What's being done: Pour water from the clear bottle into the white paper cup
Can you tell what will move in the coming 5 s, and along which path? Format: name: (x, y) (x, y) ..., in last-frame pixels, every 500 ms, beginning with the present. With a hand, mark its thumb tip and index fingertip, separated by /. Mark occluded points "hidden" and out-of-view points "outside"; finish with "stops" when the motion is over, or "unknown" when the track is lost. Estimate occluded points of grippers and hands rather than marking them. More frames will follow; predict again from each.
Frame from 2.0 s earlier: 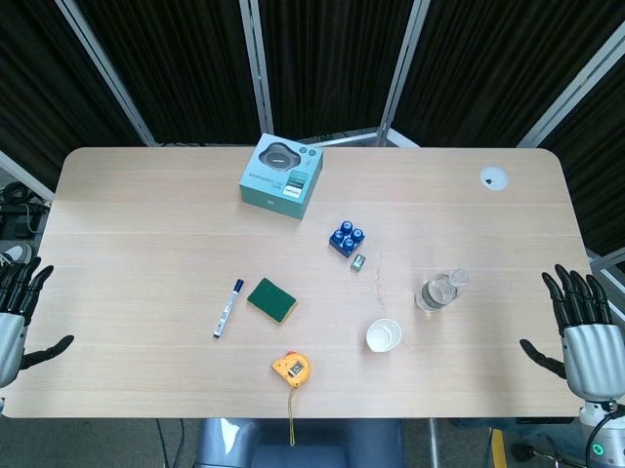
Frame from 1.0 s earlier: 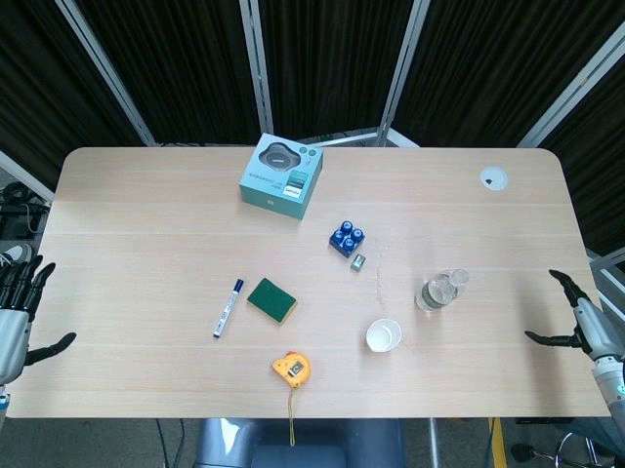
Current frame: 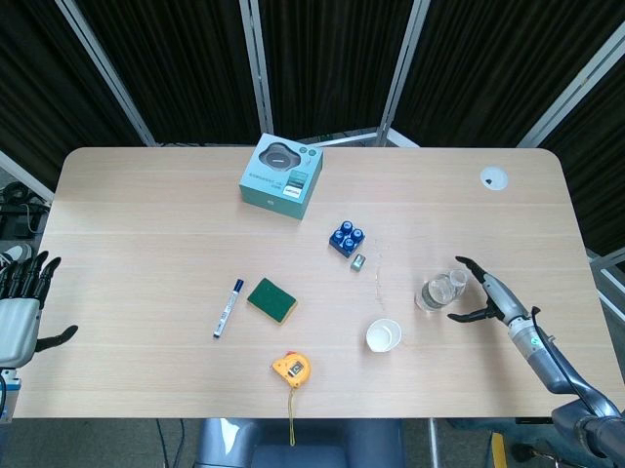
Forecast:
clear plastic bottle: (438, 292) (438, 292) (438, 289) (449, 286) (472, 292) (466, 307) (443, 307) (447, 302) (449, 299) (449, 296) (453, 294)
right robot hand: (448, 315)/(456, 257) (430, 304)/(441, 248) (425, 297)/(430, 269) (430, 295)/(433, 276) (453, 306)/(454, 279) (461, 327)/(448, 292) (444, 325)/(428, 293) (443, 321)/(426, 289) (442, 317)/(426, 285) stops

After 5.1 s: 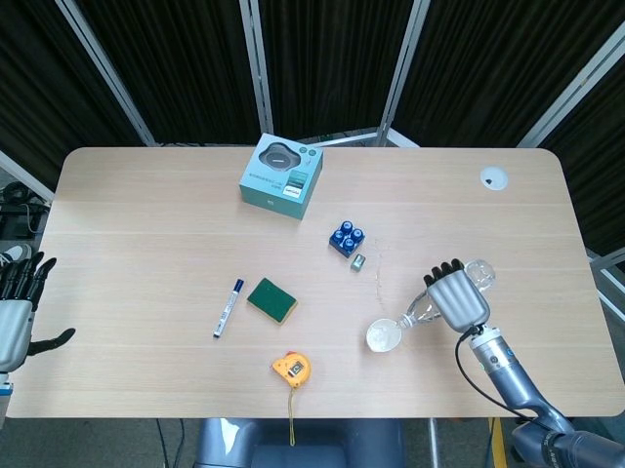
clear plastic bottle: (453, 293) (452, 294) (452, 294) (448, 297) (438, 293) (442, 265) (441, 263) (442, 267) (444, 270) stops
right robot hand: (444, 313)/(428, 283) (443, 314)/(427, 285) (443, 314)/(427, 285) (440, 317)/(424, 285) (429, 312)/(420, 279) (420, 275)/(426, 254) (422, 267)/(430, 249) (424, 269)/(434, 243) (433, 279)/(444, 238) (444, 293)/(458, 235) (492, 311)/(507, 247)

